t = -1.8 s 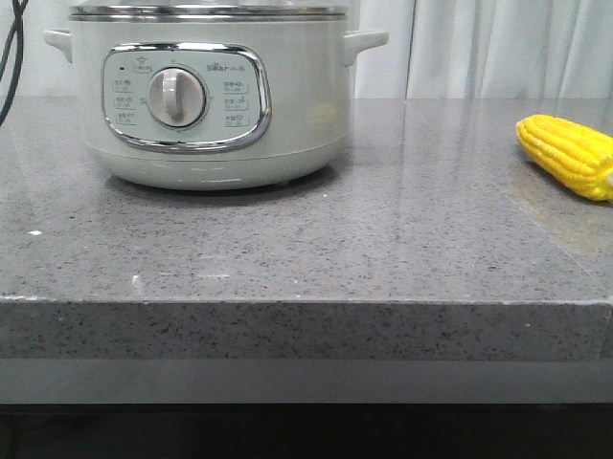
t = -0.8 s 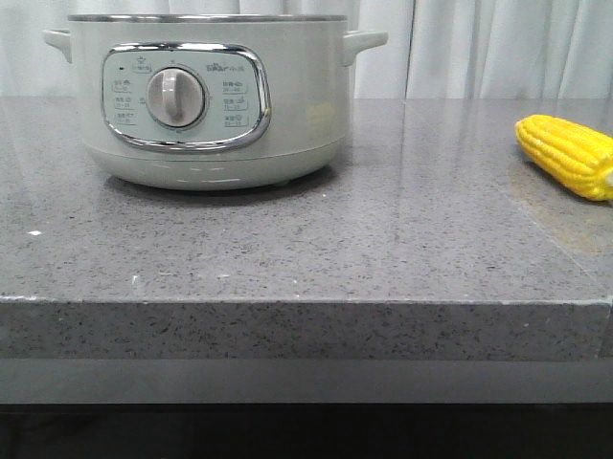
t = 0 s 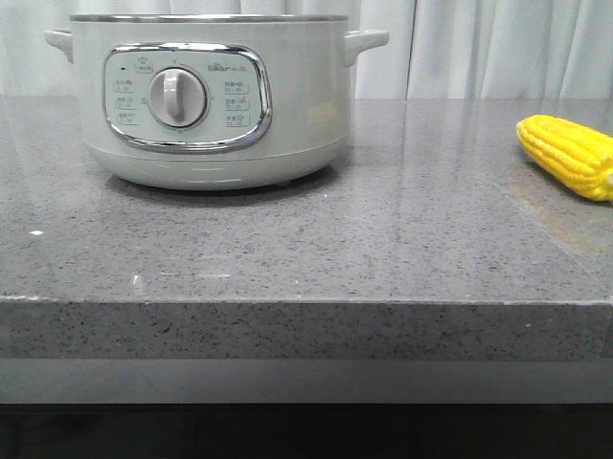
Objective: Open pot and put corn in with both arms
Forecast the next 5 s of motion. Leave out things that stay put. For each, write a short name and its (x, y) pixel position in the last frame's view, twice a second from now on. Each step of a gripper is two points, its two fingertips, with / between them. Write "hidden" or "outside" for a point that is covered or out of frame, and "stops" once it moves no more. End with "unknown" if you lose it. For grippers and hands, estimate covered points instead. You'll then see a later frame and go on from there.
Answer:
yellow corn cob: (570, 158) (570, 158) (570, 158) (570, 158) (566, 157) (572, 126) hidden hidden hidden hidden (280, 0)
robot's right gripper: outside outside (599, 69)/outside (563, 123)/outside (554, 151)/(607, 158) (564, 136)/(611, 142) outside outside outside outside outside

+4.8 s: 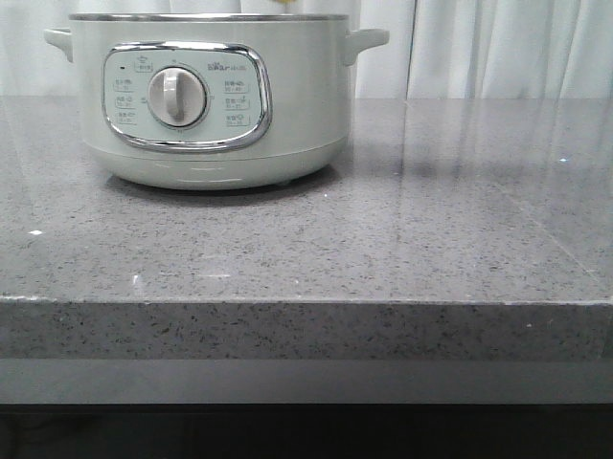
robot's right gripper: outside outside (252, 7)/(287, 18) (247, 27)/(291, 39) outside outside outside outside outside stops

